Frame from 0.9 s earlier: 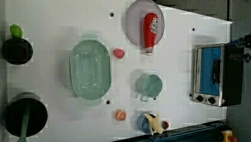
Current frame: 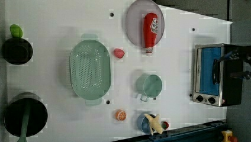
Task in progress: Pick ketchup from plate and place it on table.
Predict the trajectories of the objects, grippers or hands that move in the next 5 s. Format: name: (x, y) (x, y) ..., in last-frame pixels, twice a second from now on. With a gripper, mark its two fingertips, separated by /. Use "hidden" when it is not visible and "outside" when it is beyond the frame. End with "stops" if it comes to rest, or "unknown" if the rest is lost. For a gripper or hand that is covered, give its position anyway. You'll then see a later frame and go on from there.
red plush ketchup bottle: (150, 32) (150, 32) (150, 32) (150, 32) (150, 32) (150, 32) (153, 26) (161, 29) (191, 35) (202, 48) (182, 70)
black robot gripper: (218, 60)/(229, 76) (185, 56)/(199, 66) (164, 47)/(178, 54) (152, 39)/(165, 43) (145, 34)/(157, 37) (140, 33)/(152, 34) (144, 28)/(155, 29) (152, 29)/(164, 30) (180, 34)/(193, 35) (190, 47)/(204, 48) (173, 68)/(185, 70)

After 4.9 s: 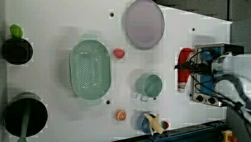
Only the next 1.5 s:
red plush ketchup bottle: (185, 68) (173, 75) (162, 82) (162, 82)
black robot gripper: (175, 67)/(187, 69) (167, 72)/(178, 75) (161, 75)/(172, 80) (178, 62)/(189, 71)

